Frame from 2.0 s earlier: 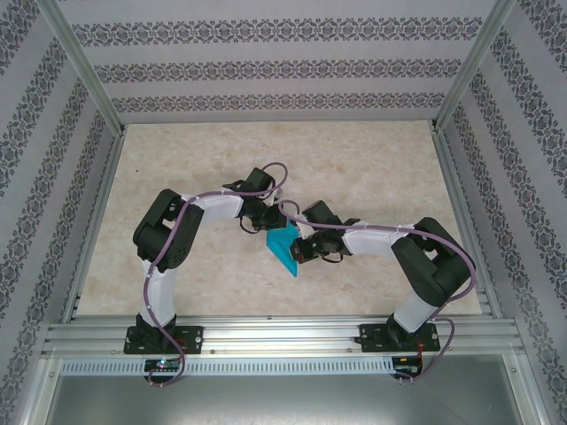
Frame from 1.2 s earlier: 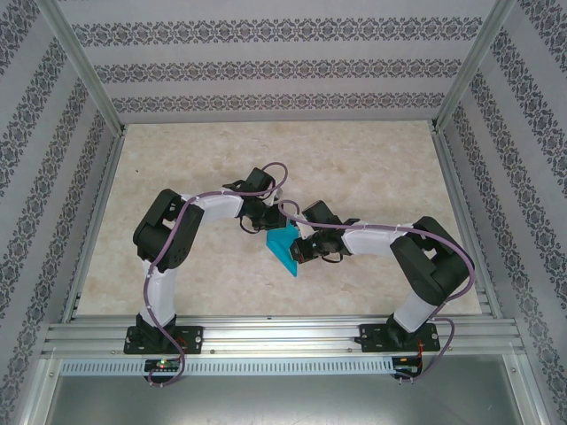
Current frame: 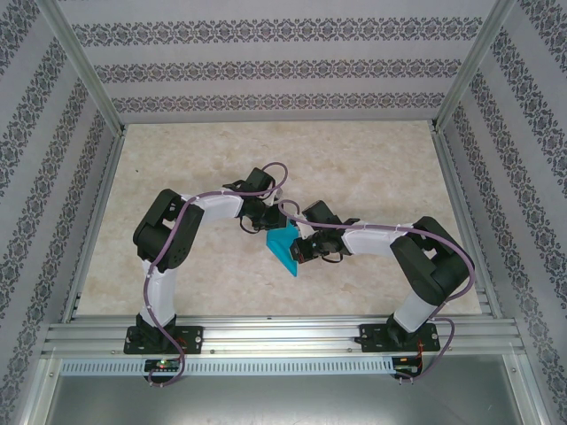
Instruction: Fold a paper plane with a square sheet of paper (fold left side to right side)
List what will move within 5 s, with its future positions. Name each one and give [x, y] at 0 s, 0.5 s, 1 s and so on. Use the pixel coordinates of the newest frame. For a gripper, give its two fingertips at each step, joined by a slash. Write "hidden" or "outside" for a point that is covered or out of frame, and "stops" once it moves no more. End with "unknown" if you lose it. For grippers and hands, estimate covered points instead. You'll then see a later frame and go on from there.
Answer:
robot's left gripper: [283, 227]/[284, 227] [284, 227]/[285, 227] [284, 227]/[285, 227] [284, 227]/[285, 227] [283, 227]/[285, 227] [275, 218]/[282, 217] [271, 236]/[274, 235] [282, 247]/[285, 246] [278, 250]/[282, 250] stops

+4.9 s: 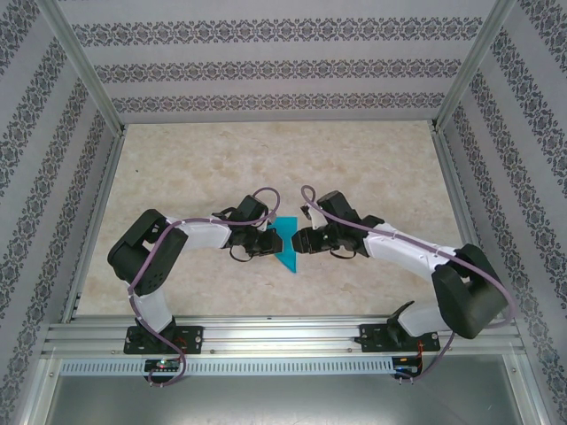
robot's right gripper: [292, 246]/[299, 245] [283, 263]/[288, 264] [285, 269]/[289, 269] [287, 271]/[291, 272] [295, 280]/[297, 280] [287, 264]/[289, 264] [291, 269]/[292, 269] stops

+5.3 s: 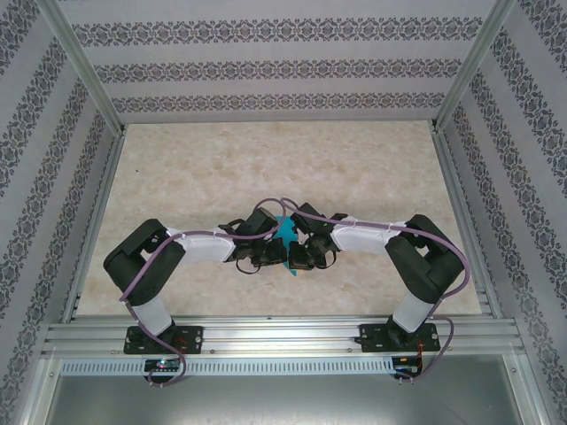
robot's left gripper: [282, 259]/[284, 258] [282, 257]/[284, 256] [278, 249]/[281, 248] [267, 237]/[270, 236] [256, 227]/[260, 226] [279, 243]/[282, 242] stops
robot's right gripper: [292, 269]/[293, 269] [293, 269]/[293, 269] [292, 268]/[292, 268] [292, 268]/[292, 268] [292, 267]/[292, 267] [293, 266]/[293, 266] [290, 256]/[291, 256] [287, 261]/[287, 261] [289, 262]/[289, 262] [302, 268]/[302, 269] [296, 260]/[296, 260]

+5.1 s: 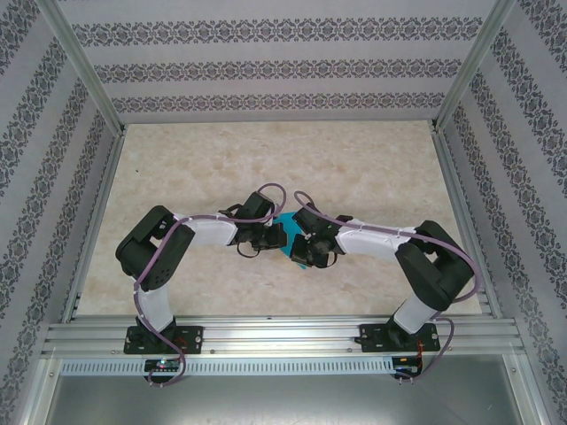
robot's left gripper: [283, 244]/[284, 244] [283, 244]/[284, 243] [278, 229]/[288, 227] [254, 242]/[269, 235] [256, 244]/[272, 236] [258, 243]/[274, 235] [260, 243]/[275, 235] [261, 241]/[276, 233] [265, 240]/[280, 232] [272, 239]/[283, 234] [277, 239]/[283, 237]
robot's right gripper: [296, 261]/[296, 261] [307, 270]/[307, 270] [313, 247]/[320, 250] [288, 238]/[295, 239] [290, 236]/[296, 238] [292, 236]/[302, 238] [293, 236]/[301, 237] [295, 238]/[299, 239] stops

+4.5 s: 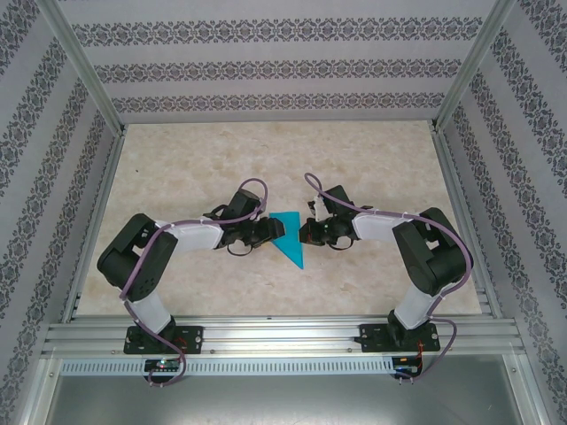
robot's left gripper: [272, 239]/[283, 233] [277, 239]/[283, 237] [280, 237]/[282, 236] [282, 236]/[284, 236] [282, 235]/[284, 234] [283, 234]/[284, 234] [283, 232]/[287, 229] [275, 221]/[287, 215] [268, 235]/[276, 231] [281, 239]/[287, 236] [282, 244]/[290, 240]
robot's right gripper: [299, 240]/[299, 240] [299, 239]/[300, 239] [301, 237]/[310, 237] [292, 258]/[303, 252] [288, 261]/[297, 256] [292, 259]/[300, 254] stops

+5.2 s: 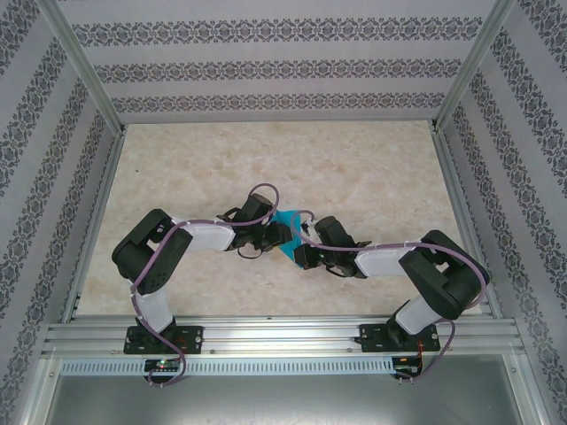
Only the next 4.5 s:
robot's right gripper: [294, 255]/[297, 254] [292, 255]/[297, 254] [300, 240]/[308, 240] [295, 225]/[302, 227] [292, 225]/[298, 227] [292, 224]/[295, 225] [293, 224]/[293, 224] [296, 225]/[296, 225] stops

